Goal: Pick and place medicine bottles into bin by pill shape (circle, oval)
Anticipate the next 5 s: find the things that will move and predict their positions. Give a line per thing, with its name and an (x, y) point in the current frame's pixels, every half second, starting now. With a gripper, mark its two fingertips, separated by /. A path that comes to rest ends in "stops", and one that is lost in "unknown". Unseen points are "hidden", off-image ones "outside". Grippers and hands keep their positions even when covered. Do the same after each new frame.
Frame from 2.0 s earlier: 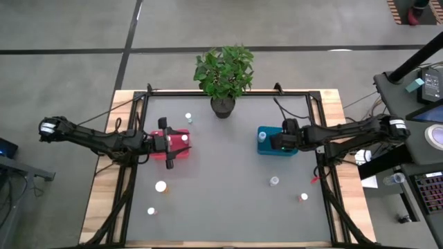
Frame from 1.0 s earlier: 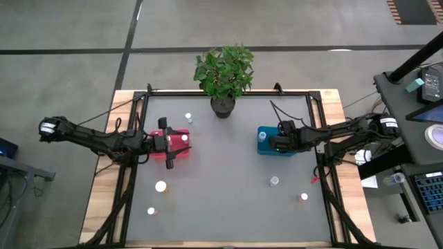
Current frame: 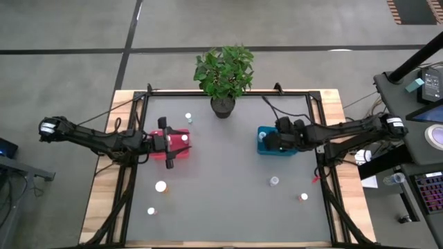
robot's left gripper: (190, 134)/(192, 145) (190, 133)/(191, 145) (189, 132)/(191, 142) (186, 124)/(190, 134) (186, 121)/(192, 129) (192, 118)/(198, 124) (186, 114)/(194, 117) (185, 111)/(193, 115) (186, 114)/(193, 118) stops
robot's right gripper: (269, 132)/(277, 128) (264, 139)/(270, 132) (253, 147)/(256, 139) (247, 151)/(249, 143) (246, 151)/(247, 142) (255, 149)/(256, 139) (259, 147)/(261, 137) stops

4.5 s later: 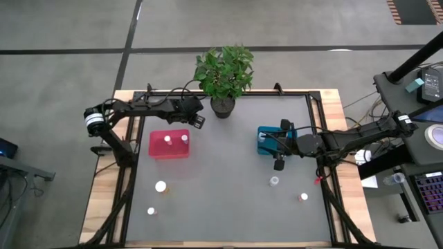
small green-labelled medicine bottle: hidden hidden hidden (198, 131) (190, 145) hidden hidden hidden hidden hidden hidden
robot's left gripper: (188, 115)/(192, 117) (188, 115)/(192, 116) (193, 114)/(197, 116) (200, 129)/(203, 132) (191, 134)/(193, 138) (164, 145)/(168, 148) (164, 144)/(168, 147) (158, 142)/(162, 144) stops

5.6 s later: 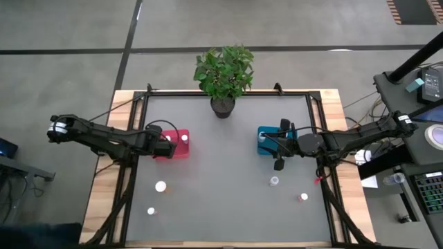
robot's left gripper: (157, 141)/(162, 143) (158, 142)/(162, 143) (158, 142)/(162, 143) (157, 142)/(163, 143) (155, 142)/(161, 144) (153, 138)/(160, 140) (159, 131)/(165, 134) (179, 123)/(184, 129) (194, 132)/(196, 140) (206, 137)/(207, 146) (200, 130)/(202, 139)
robot's right gripper: (259, 146)/(260, 137) (259, 146)/(260, 137) (259, 146)/(260, 137) (259, 146)/(260, 137) (259, 146)/(260, 137) (259, 146)/(260, 137) (259, 146)/(260, 137) (259, 146)/(260, 137) (258, 146)/(260, 137) (258, 152)/(259, 144) (258, 154)/(258, 148)

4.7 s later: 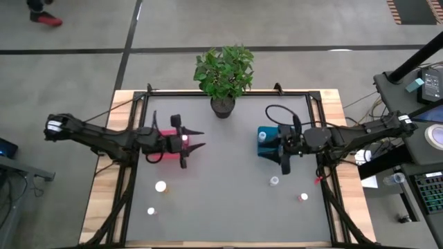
robot's right gripper: (258, 153)/(258, 146) (254, 157)/(255, 151) (262, 167)/(268, 163) (271, 179)/(279, 175) (271, 180)/(280, 175) (271, 182)/(281, 176) (269, 186)/(278, 181) (270, 186)/(277, 182) (270, 185)/(276, 182) (257, 177)/(262, 174) (262, 153)/(267, 149)

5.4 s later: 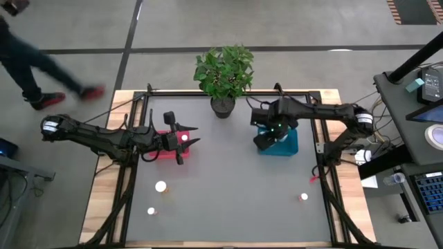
robot's left gripper: (198, 129)/(200, 137) (198, 129)/(200, 137) (198, 129)/(200, 137) (198, 129)/(200, 137) (198, 129)/(200, 137) (198, 129)/(200, 137) (198, 129)/(200, 137) (198, 129)/(200, 137) (204, 136)/(206, 143) (213, 148)/(215, 154) (210, 186)/(213, 188)
robot's right gripper: (270, 143)/(275, 139) (271, 135)/(276, 132) (271, 136)/(276, 133) (271, 136)/(276, 133) (269, 135)/(274, 131) (265, 130)/(272, 125) (259, 132)/(265, 127) (249, 143)/(252, 136) (252, 144)/(252, 136) (265, 143)/(265, 135) (266, 143)/(266, 136)

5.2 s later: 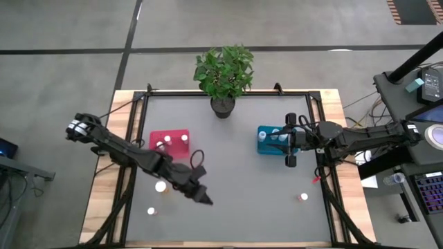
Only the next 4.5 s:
robot's left gripper: (209, 201)/(212, 203) (167, 197)/(174, 201) (153, 214)/(159, 218) (146, 216)/(153, 220) (146, 207)/(155, 211) (147, 209)/(158, 214) (146, 208)/(156, 213) (149, 211)/(156, 214) (150, 212)/(154, 214) (168, 213)/(171, 216)

